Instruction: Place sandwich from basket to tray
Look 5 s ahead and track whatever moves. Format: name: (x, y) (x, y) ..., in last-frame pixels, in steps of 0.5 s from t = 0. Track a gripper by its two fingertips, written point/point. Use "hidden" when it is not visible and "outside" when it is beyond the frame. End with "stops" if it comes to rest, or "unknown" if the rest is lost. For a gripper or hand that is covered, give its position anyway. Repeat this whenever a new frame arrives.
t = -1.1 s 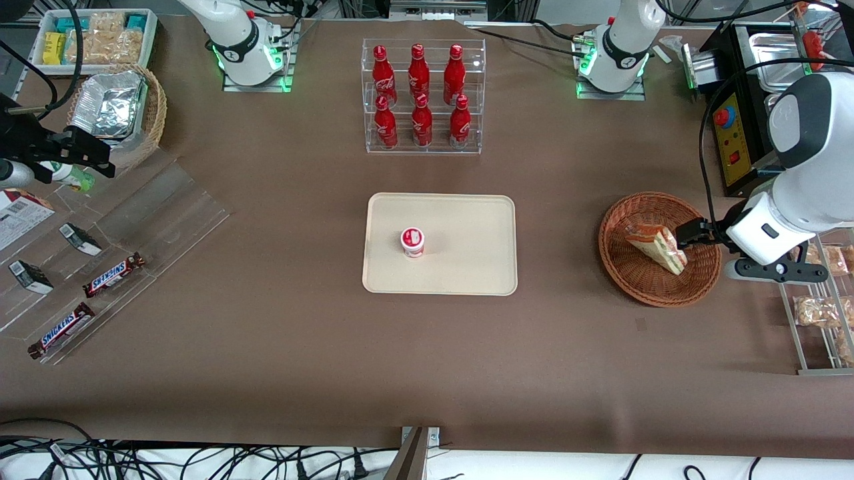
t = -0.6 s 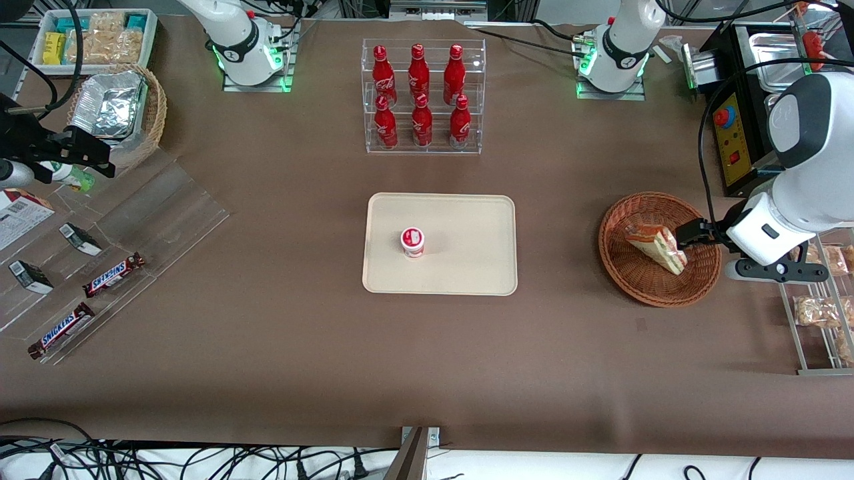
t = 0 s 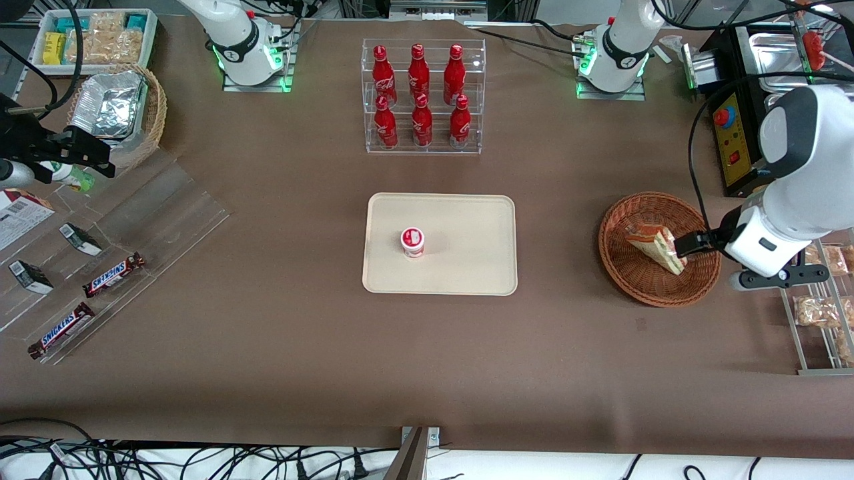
wrapped triangular sandwich: (657, 247) (657, 247) (657, 247) (657, 247) (657, 247) (657, 247) (658, 246) (658, 244) (641, 248) (579, 248) (518, 251)
gripper: (679, 253)/(726, 248) (670, 277)/(705, 255) (663, 275)/(691, 250) (659, 260)/(681, 233) (650, 254)/(670, 227) (650, 253)/(666, 229) (654, 247)/(661, 237) (664, 238)/(676, 228) (637, 238)/(652, 230) (568, 233)/(585, 230) (508, 236)/(523, 236)

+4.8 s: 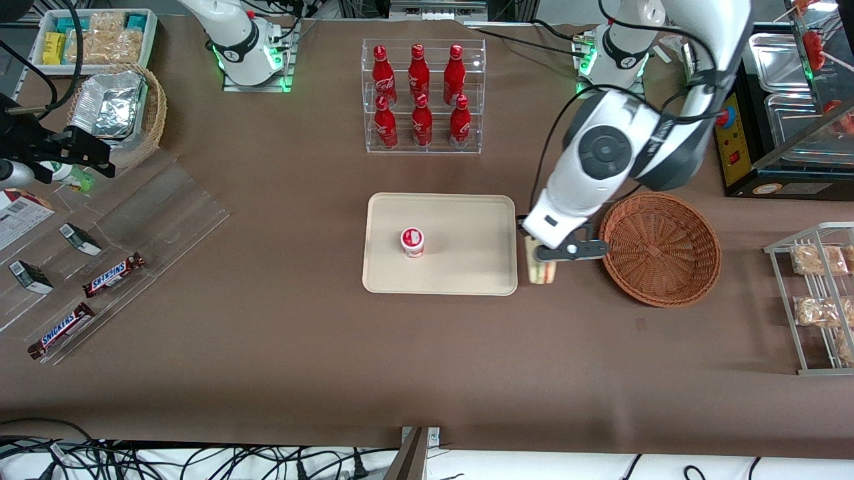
wrapped triangular sandwich: (539, 251) (497, 251) (489, 251) (484, 251) (481, 249) stops
gripper: (536, 236)/(553, 235) (492, 235)/(507, 235) (479, 241)/(494, 240) (477, 240)/(491, 239) (472, 237)/(487, 236) (467, 236)/(489, 235) (473, 245)/(512, 241) (527, 254)/(571, 248) (602, 267)/(650, 263) (630, 270)/(678, 268) (648, 270)/(696, 270)

